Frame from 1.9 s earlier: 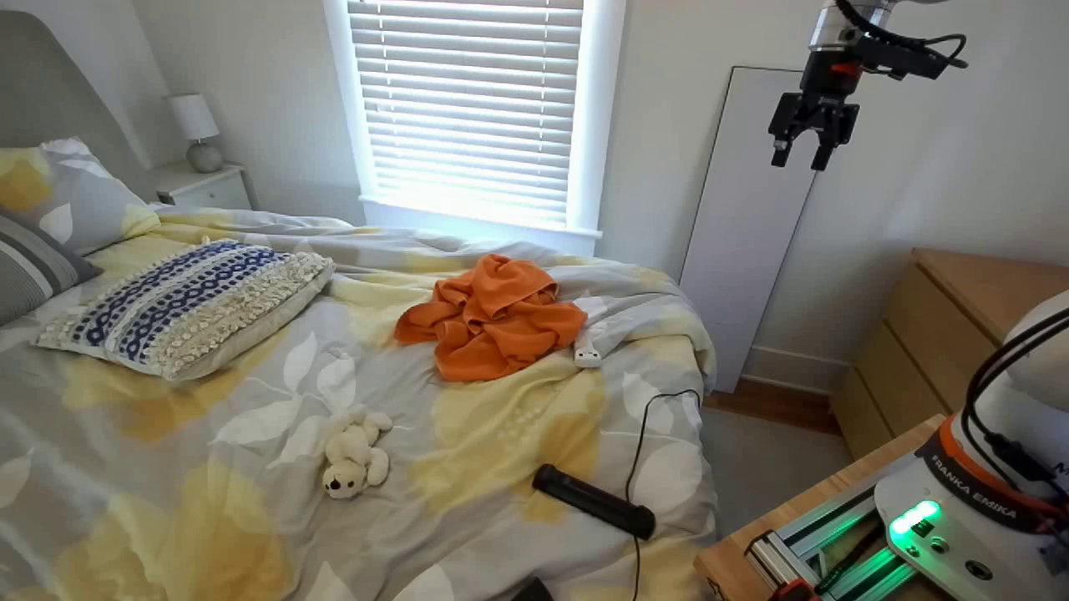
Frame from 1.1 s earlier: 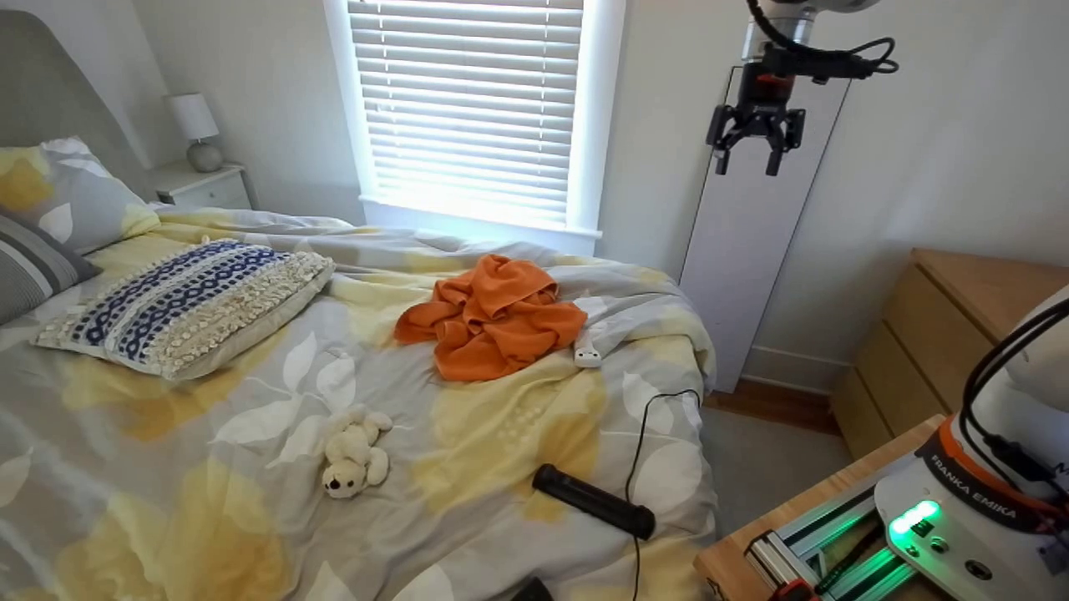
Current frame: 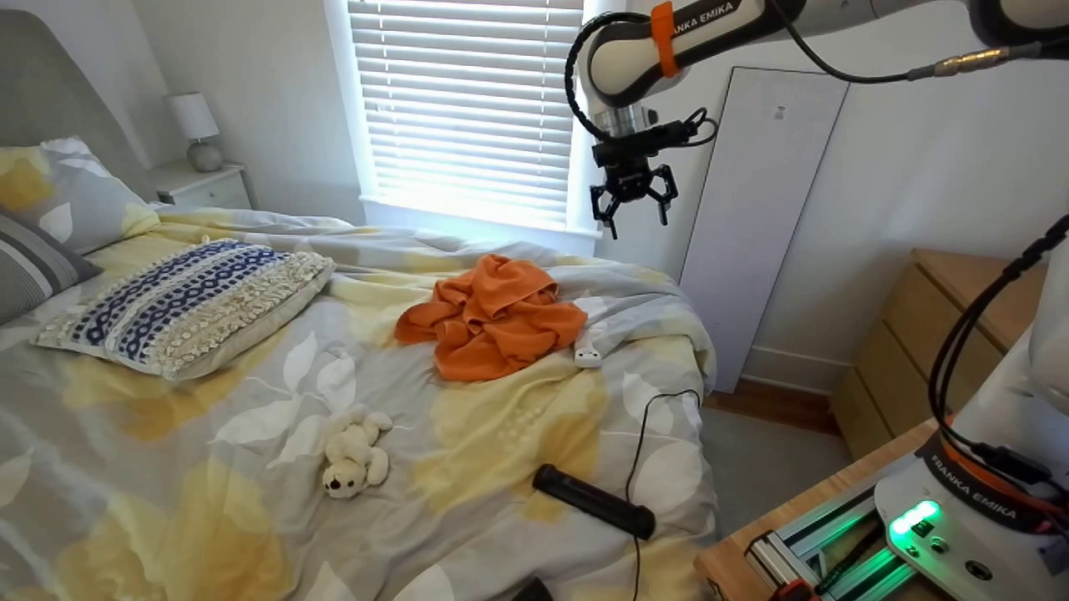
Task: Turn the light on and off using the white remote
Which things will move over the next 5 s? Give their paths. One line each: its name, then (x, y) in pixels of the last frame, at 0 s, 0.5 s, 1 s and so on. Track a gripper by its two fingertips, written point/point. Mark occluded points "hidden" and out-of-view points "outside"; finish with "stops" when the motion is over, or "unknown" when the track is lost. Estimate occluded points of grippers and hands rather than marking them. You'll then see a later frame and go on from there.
gripper: (663, 224)/(618, 237) (655, 244)/(611, 260) (630, 292)/(590, 309) (623, 313)/(586, 329) (617, 315)/(580, 330) (606, 333)/(570, 345) (603, 343)/(570, 354) (597, 351)/(573, 360) (598, 355)/(576, 363) stops

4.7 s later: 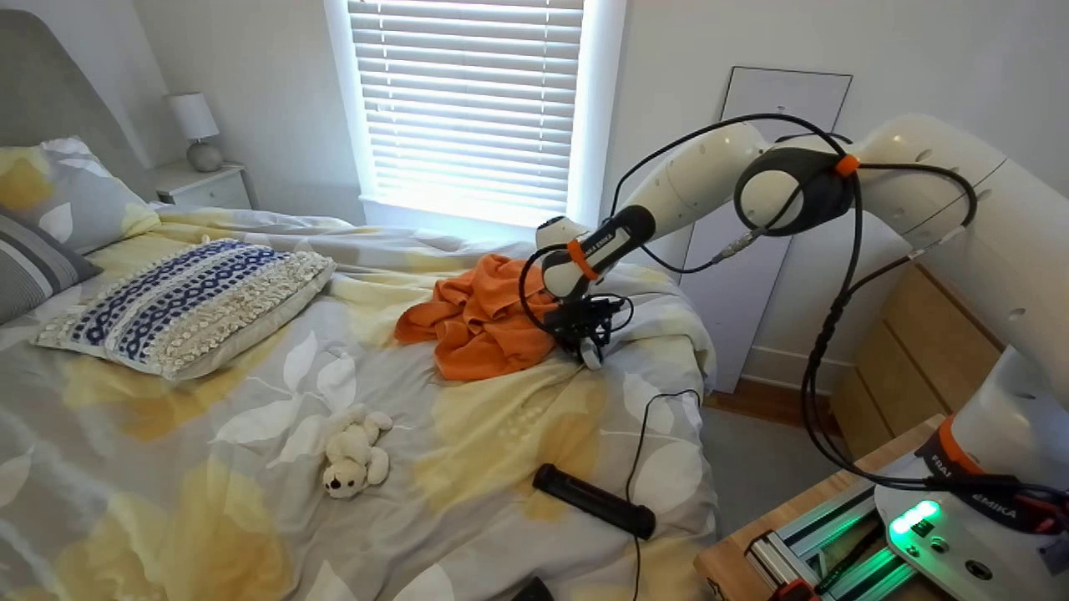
gripper: (602, 357)/(585, 361) (594, 353)/(578, 353) (586, 346)/(570, 342) (588, 355)/(572, 349) (617, 355)/(589, 347) (625, 336)/(595, 336) (604, 327)/(598, 327) (592, 333)/(592, 333) stops

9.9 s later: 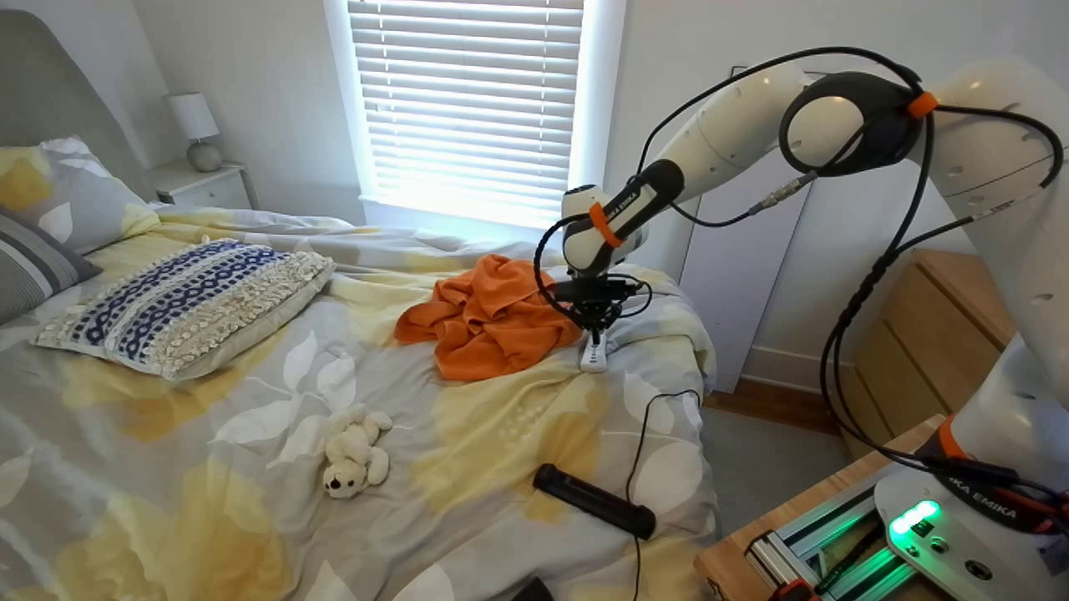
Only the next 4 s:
gripper: (598, 341)/(598, 341) (598, 341)/(597, 341) (597, 341)/(597, 341) (599, 344)/(599, 344) (595, 347)/(595, 347) (595, 346)/(595, 346) (590, 326)/(590, 326) (587, 314)/(585, 314) (592, 292)/(567, 295)

